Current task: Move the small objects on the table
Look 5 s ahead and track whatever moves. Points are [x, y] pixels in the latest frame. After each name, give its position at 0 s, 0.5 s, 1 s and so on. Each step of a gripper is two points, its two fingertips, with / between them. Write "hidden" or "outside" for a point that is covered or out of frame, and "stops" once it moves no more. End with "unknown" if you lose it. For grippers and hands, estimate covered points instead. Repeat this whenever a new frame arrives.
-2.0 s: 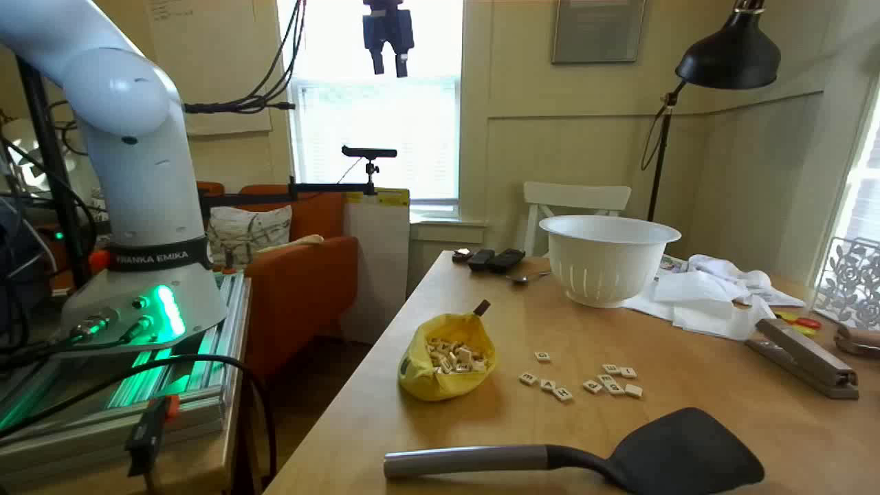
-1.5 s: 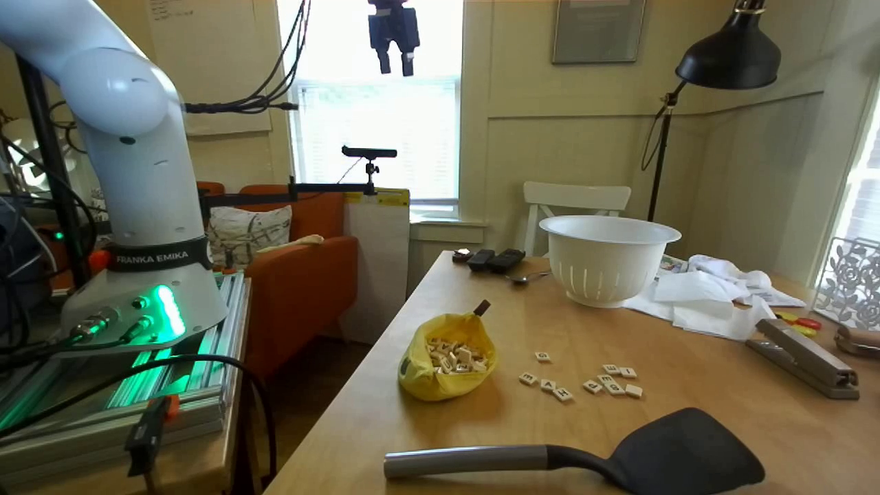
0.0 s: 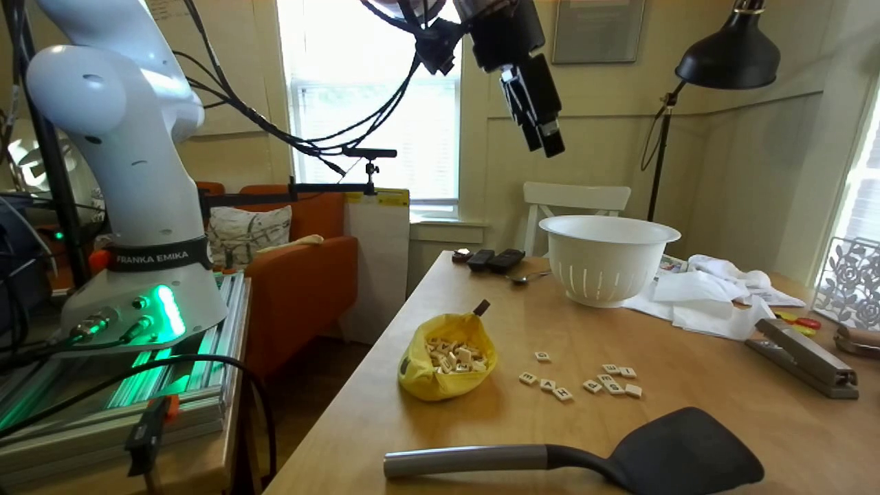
cream letter tile: [593, 386] [593, 386] [593, 386] [593, 386] [593, 386] [593, 386] [593, 386] [593, 386] [593, 386] [582, 377] [569, 366]
gripper: [557, 153]/[539, 149] [552, 181]/[532, 174] [556, 267]/[546, 254] [560, 294]/[557, 290] [558, 305]/[558, 305] [585, 347]/[585, 347] [594, 390]/[594, 390] [598, 387]/[598, 386] [597, 383]/[596, 383] [594, 386]/[593, 386] [572, 368]/[571, 368]

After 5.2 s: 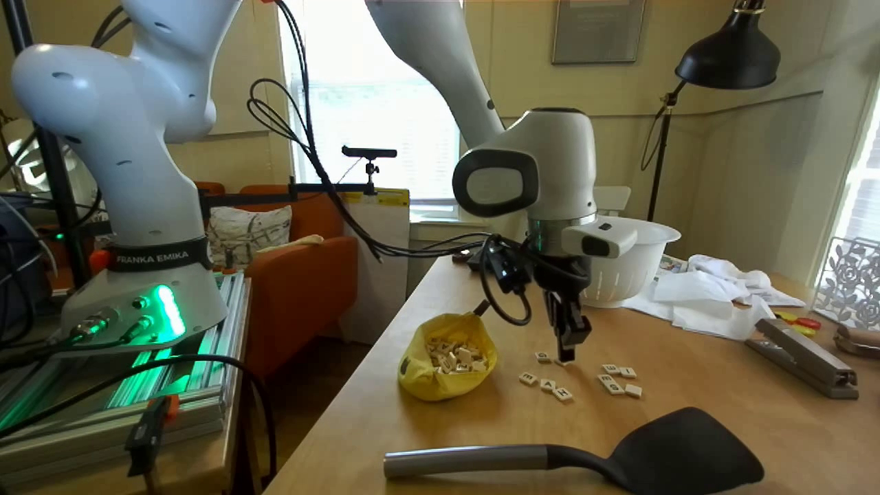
cream letter tile: [564, 362] [553, 341] [544, 324] stops
gripper: [566, 359]/[566, 359] [556, 339]/[556, 339] [545, 322]/[544, 322] [545, 315]/[545, 314] [576, 304]/[576, 303] [616, 318]/[616, 318] [626, 331]/[626, 331] [630, 341]/[630, 340] [625, 358]/[625, 357] [620, 366]/[620, 366] [622, 367]/[622, 367]

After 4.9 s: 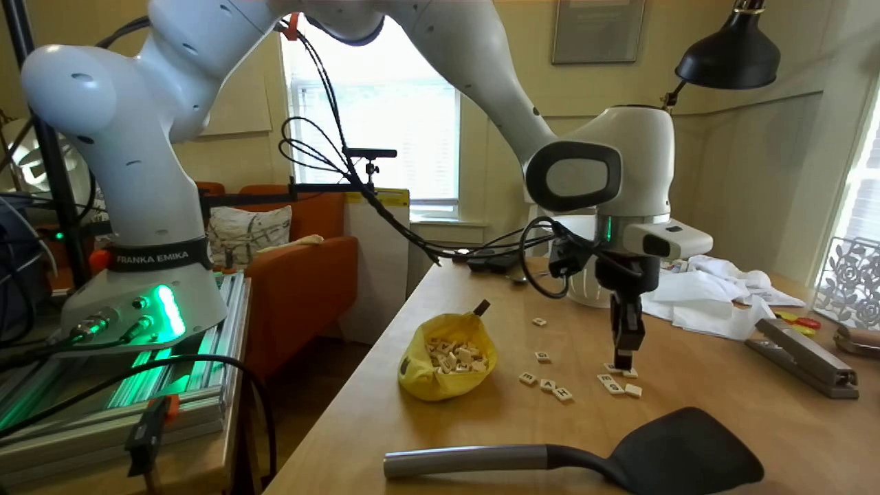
cream letter tile: [610, 368] [606, 365] [591, 357] [565, 346] [551, 339] stops
gripper: [622, 367]/[622, 367] [619, 366]/[619, 366] [597, 355]/[597, 355] [569, 345]/[569, 344] [554, 334]/[554, 334] [552, 332]/[552, 332] [583, 316]/[582, 315] [625, 331]/[625, 331] [640, 360]/[640, 360] [653, 368]/[653, 367] [643, 369]/[643, 369]

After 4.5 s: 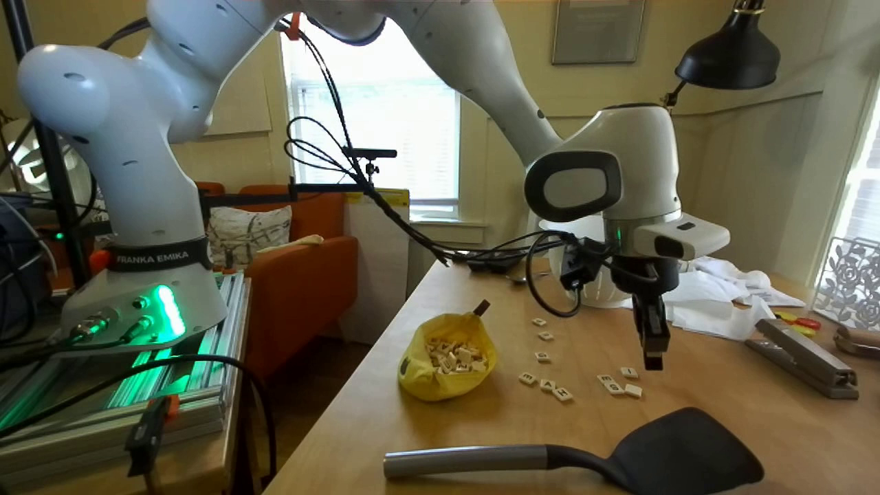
cream letter tile: [628, 371] [625, 368] [621, 366] [616, 362] [589, 346] [556, 332] [538, 328] stops
gripper: [653, 367]/[653, 367] [642, 369]/[642, 369] [641, 371]/[640, 371] [627, 359]/[627, 359] [599, 342]/[599, 342] [564, 329]/[564, 329] [545, 325]/[545, 325] [545, 324]/[545, 324] [563, 316]/[563, 315] [614, 333]/[613, 333] [627, 361]/[627, 361]

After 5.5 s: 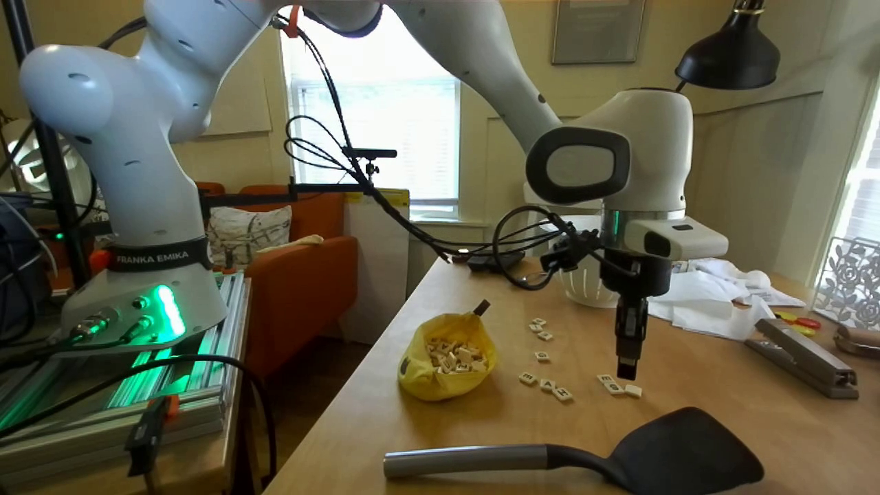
cream letter tile: [615, 388] [615, 388] [615, 389] [613, 393] [604, 389] [585, 373] [567, 356] [559, 347] [555, 344] stops
gripper: [626, 377]/[626, 377] [623, 384]/[623, 384] [620, 389]/[620, 389] [621, 393]/[621, 393] [608, 396]/[608, 395] [584, 381]/[584, 381] [571, 356]/[571, 355] [562, 346]/[562, 346] [559, 343]/[559, 343] [557, 341]/[557, 341] [571, 305]/[570, 305]

